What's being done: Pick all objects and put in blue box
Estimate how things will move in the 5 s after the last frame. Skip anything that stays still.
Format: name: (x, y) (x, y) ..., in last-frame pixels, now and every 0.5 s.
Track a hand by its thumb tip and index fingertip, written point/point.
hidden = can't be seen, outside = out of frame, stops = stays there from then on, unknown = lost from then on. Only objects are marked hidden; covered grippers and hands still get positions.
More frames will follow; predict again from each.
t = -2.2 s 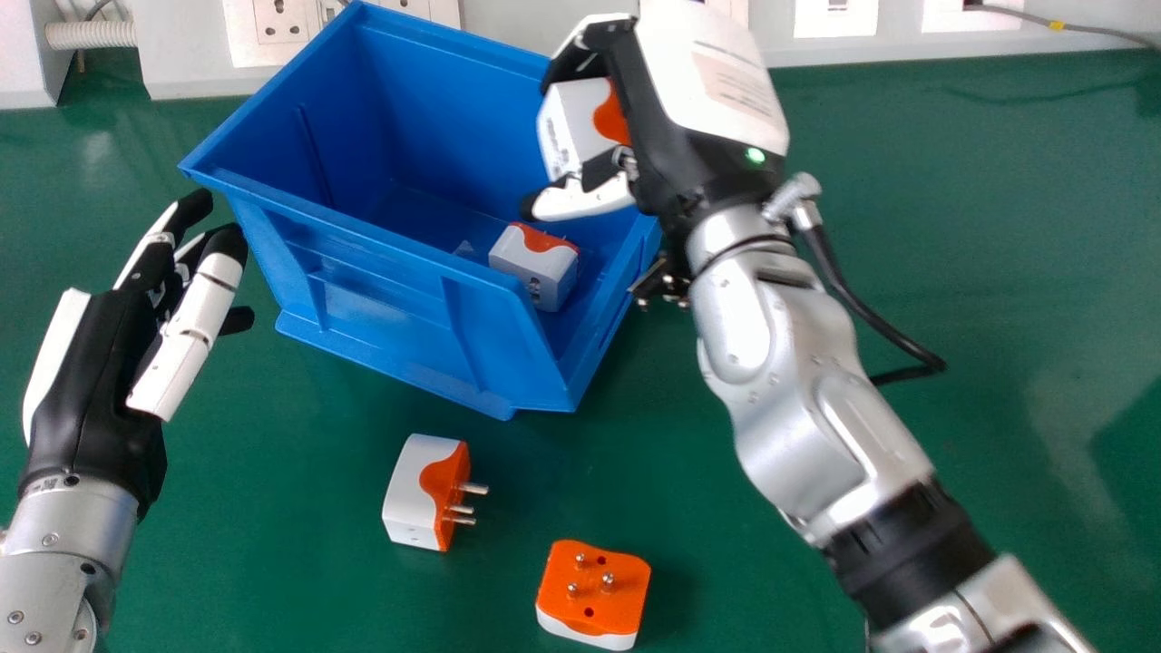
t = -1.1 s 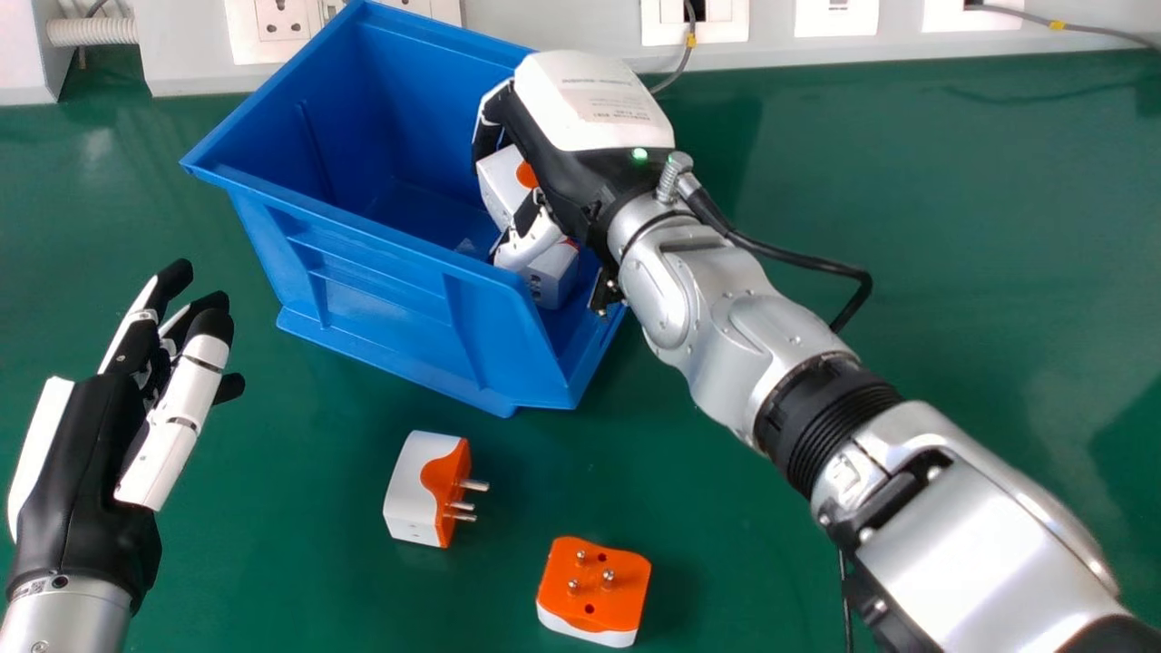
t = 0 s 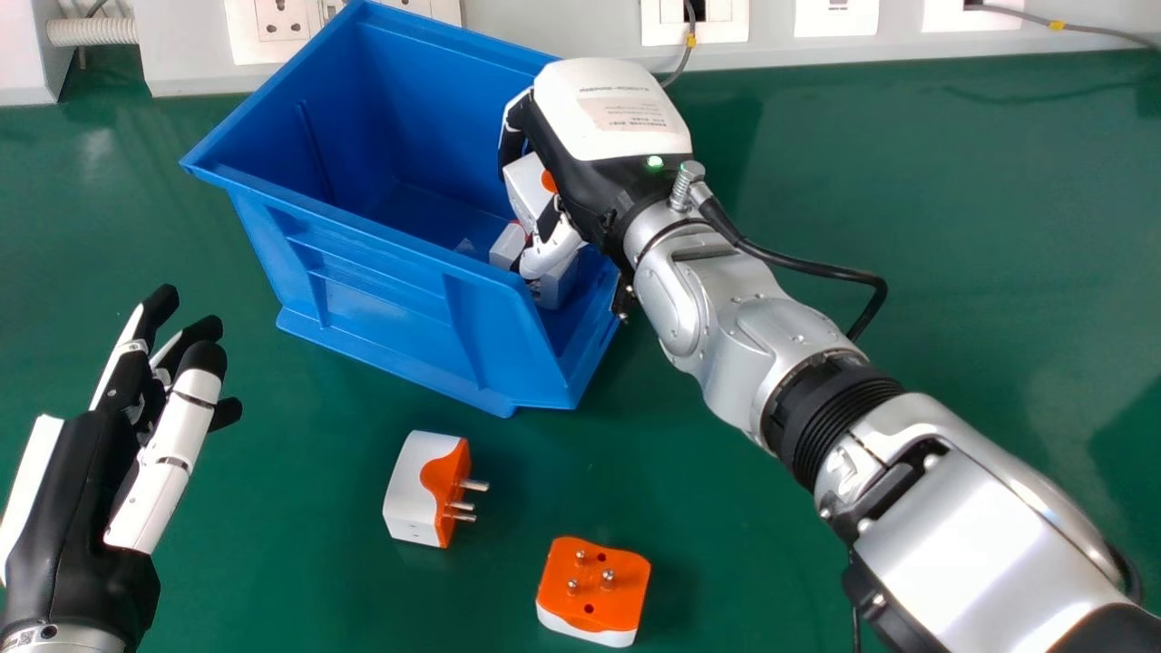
white and orange plug adapter: (542, 194) (550, 214) (557, 234) stops
white and orange plug adapter: (533, 267) (519, 272) (505, 277) stops
left robot hand: (209, 345)/(171, 292) (219, 345)/(179, 291) (230, 346)/(187, 290) (240, 334)/(194, 278) (249, 322)/(204, 268) (252, 320)/(209, 270) (239, 328)/(196, 277) (226, 335)/(182, 284) (223, 333)/(181, 282) (223, 329)/(180, 275) (222, 321)/(181, 264)
right robot hand: (524, 278)/(504, 169) (530, 268)/(508, 147) (536, 258)/(513, 126) (540, 249)/(512, 108) (543, 218)/(513, 63) (576, 216)/(558, 36) (648, 284)/(671, 80) (719, 353)/(784, 124) (725, 463)/(792, 249) (683, 542)/(753, 326) (632, 595)/(698, 377)

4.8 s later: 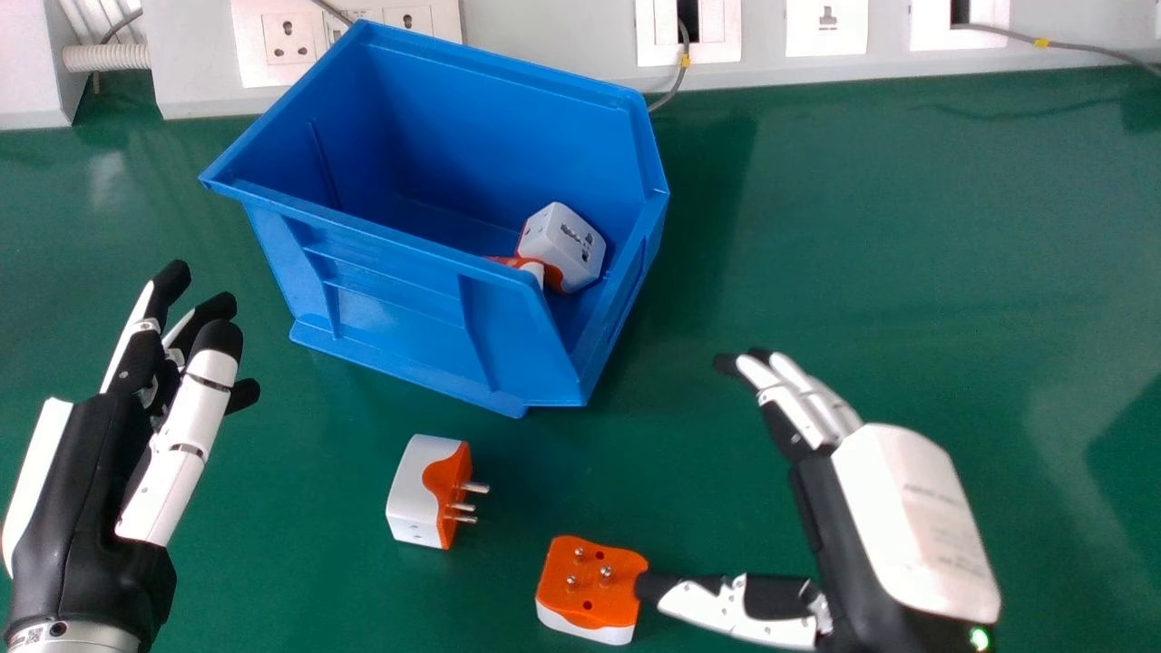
left robot hand: (223, 325)/(181, 267) (221, 316)/(179, 260) (218, 308)/(178, 254) (216, 301)/(176, 247) (218, 285)/(180, 232) (218, 278)/(181, 230) (220, 270)/(185, 223) stops
right robot hand: (639, 586)/(715, 363) (623, 610)/(672, 399) (607, 634)/(629, 435) (588, 651)/(593, 461) (611, 651)/(590, 479) (635, 651)/(575, 502) (633, 651)/(561, 506) (634, 651)/(539, 519) (637, 651)/(523, 538) (642, 651)/(515, 570) (649, 651)/(512, 586)

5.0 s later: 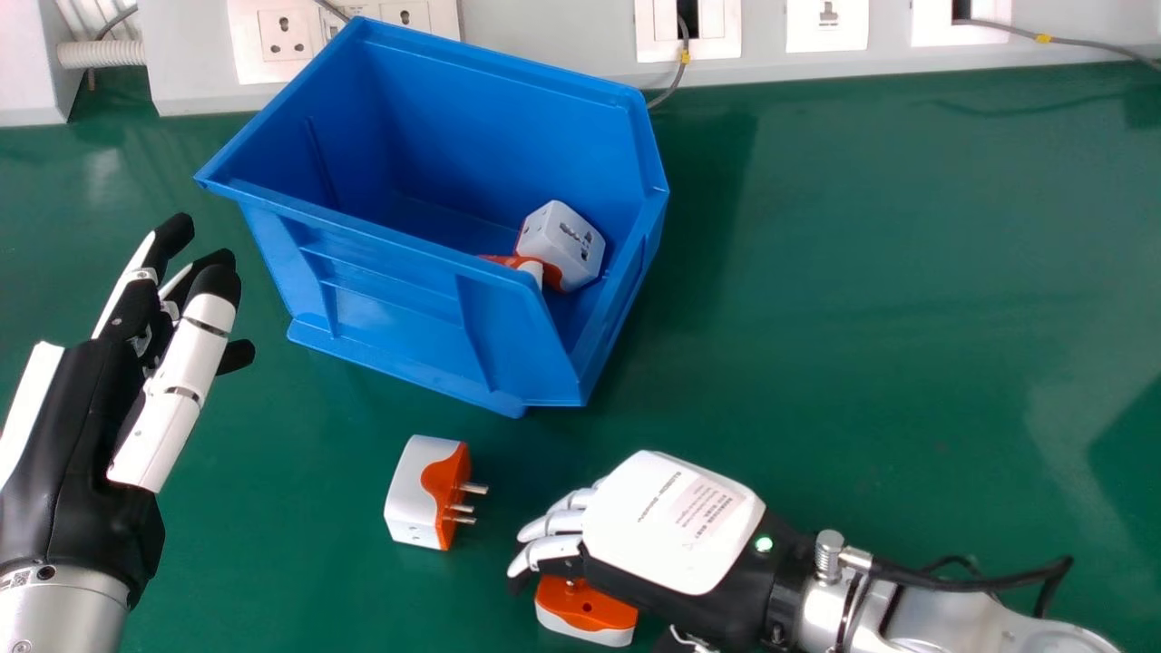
white and orange plug adapter: (591, 591) (591, 591) (591, 591) (591, 591) (588, 590) (584, 586) (587, 582) (590, 579) (577, 568) (564, 558) (558, 559)
left robot hand: (221, 267)/(187, 219) (221, 267)/(187, 219) (222, 269)/(187, 222) (224, 268)/(188, 221) (228, 257)/(193, 212) (230, 253)/(196, 208) (230, 252)/(195, 207) (230, 252)/(194, 209) (232, 252)/(196, 208) (233, 252)/(198, 207) (236, 246)/(201, 200)
right robot hand: (649, 651)/(512, 586) (646, 651)/(512, 584) (642, 649)/(515, 576) (637, 646)/(517, 569) (631, 645)/(516, 564) (628, 643)/(518, 562) (627, 642)/(524, 559) (624, 640)/(528, 555) (611, 633)/(516, 540) (598, 626)/(504, 526) (590, 632)/(496, 523)

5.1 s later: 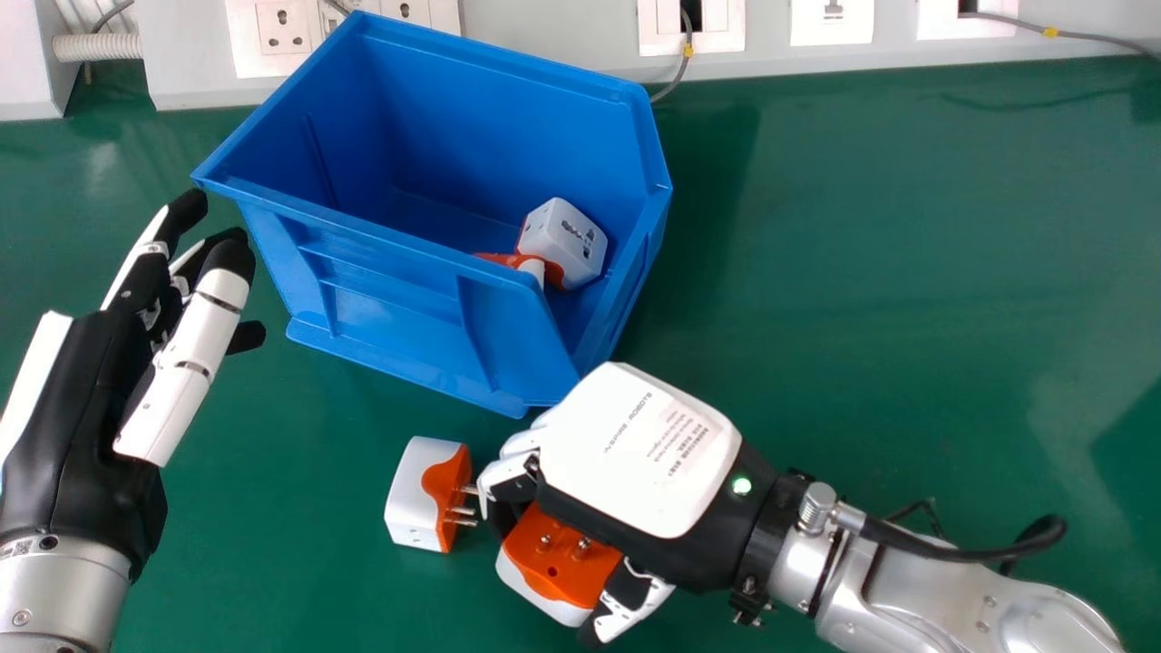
white and orange plug adapter: (559, 562) (619, 551) (688, 501) (685, 376) (683, 252) (655, 211) (622, 191) (589, 171) (553, 170) (513, 172) (510, 170)
left robot hand: (238, 243)/(201, 196) (239, 239)/(203, 194) (241, 238)/(205, 194) (237, 252)/(200, 206) (233, 266)/(195, 219) (224, 288)/(183, 237) (213, 312)/(169, 257) (202, 336)/(155, 277) (203, 346)/(158, 287) (210, 352)/(163, 290) (220, 361)/(172, 298)
right robot hand: (590, 637)/(495, 526) (640, 631)/(562, 511) (700, 582)/(635, 457) (690, 456)/(637, 331) (680, 330)/(640, 205) (655, 287)/(614, 165) (626, 264)/(580, 147) (597, 242)/(547, 129) (568, 239)/(508, 131) (528, 238)/(466, 131) (526, 236)/(463, 127)

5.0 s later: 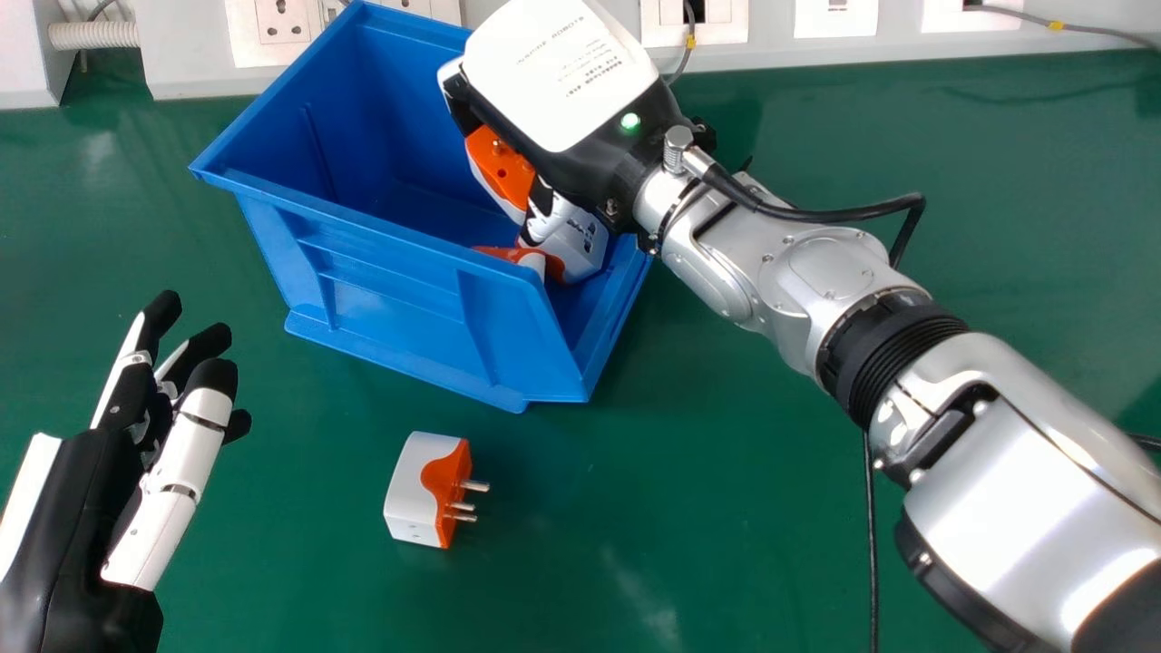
white and orange plug adapter: (510, 170) (520, 173) (484, 189) (393, 212) (383, 219) stops
left robot hand: (220, 361)/(172, 298) (223, 361)/(177, 296) (230, 359)/(186, 295) (235, 352)/(193, 286) (240, 336)/(196, 271) (245, 342)/(200, 278) (228, 363)/(185, 298) (216, 376)/(174, 311) stops
right robot hand: (526, 236)/(463, 127) (537, 237)/(476, 130) (547, 235)/(469, 105) (548, 222)/(439, 34) (561, 216)/(458, 20) (587, 211)/(507, 0) (640, 259)/(591, 17) (656, 394)/(582, 121) (619, 562)/(514, 316) (562, 648)/(443, 472) (516, 639)/(399, 500)

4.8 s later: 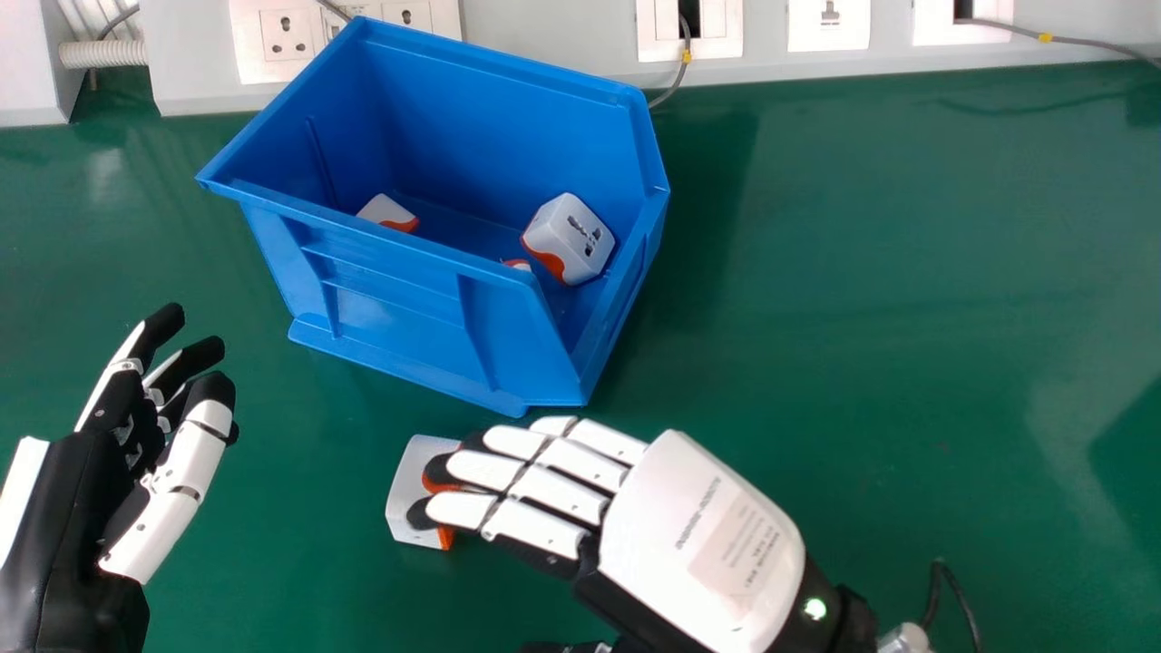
left robot hand: (218, 374)/(178, 310) (218, 370)/(178, 307) (224, 373)/(184, 308) (230, 371)/(190, 307) (237, 368)/(197, 304) (247, 364)/(207, 299) (254, 363)/(216, 298) (263, 359)/(225, 296) (267, 357)/(230, 294) stops
right robot hand: (526, 651)/(410, 515) (501, 619)/(383, 477) (490, 585)/(356, 453) (484, 572)/(347, 461) (483, 561)/(347, 469) (499, 544)/(358, 461) (515, 557)/(368, 484) (522, 570)/(370, 510) (519, 550)/(365, 493) (514, 545)/(359, 490) (512, 542)/(356, 486)

